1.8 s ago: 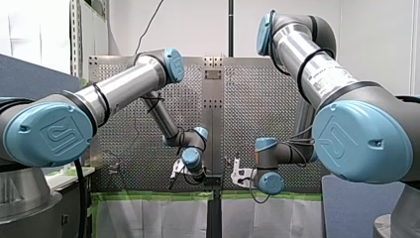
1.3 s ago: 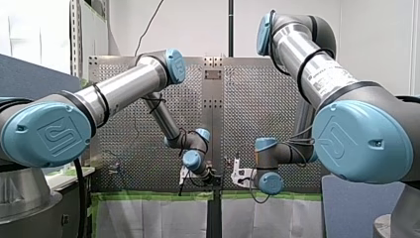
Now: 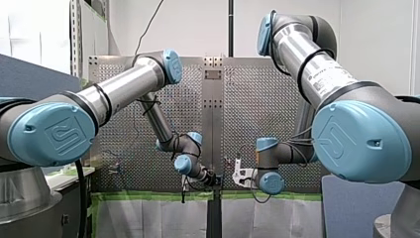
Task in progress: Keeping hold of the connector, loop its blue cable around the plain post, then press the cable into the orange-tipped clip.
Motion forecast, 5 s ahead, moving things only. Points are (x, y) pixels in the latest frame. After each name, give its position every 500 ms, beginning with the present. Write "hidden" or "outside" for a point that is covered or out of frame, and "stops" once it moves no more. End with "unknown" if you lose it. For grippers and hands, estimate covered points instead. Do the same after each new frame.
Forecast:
thin blue cable with connector: (198, 134) (200, 135) (202, 136) (204, 138) (205, 140) (207, 142) (209, 145) (211, 148) (212, 150) stops
robot's left gripper: (216, 182) (213, 174) (208, 167) (214, 165) (215, 163) (210, 164) (210, 164) (209, 156) (204, 153) stops
robot's right gripper: (253, 175) (259, 175) (265, 174) (267, 173) (268, 172) (271, 167) (277, 163) (282, 158) (285, 153) stops

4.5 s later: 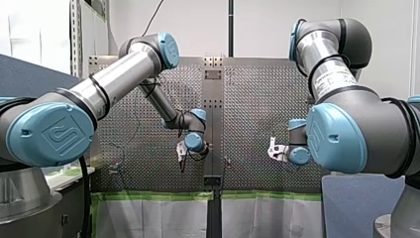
robot's left gripper: (206, 150) (205, 150) (208, 151) (212, 157) (223, 158) (221, 158) (225, 164) (227, 164) (225, 164) (219, 165) (219, 165)

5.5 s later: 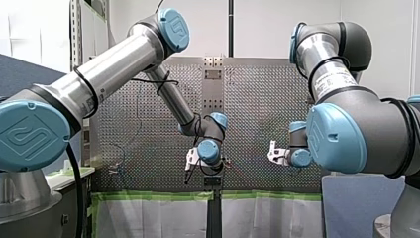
robot's left gripper: (219, 165) (219, 165) (220, 165) (227, 157) (223, 142) (217, 129) (209, 121) (198, 118) (187, 133) (176, 142) (175, 142)
robot's right gripper: (285, 157) (285, 157) (285, 158) (284, 158) (283, 159) (283, 159) (282, 160) (283, 156) (285, 138) (287, 121) (287, 121)

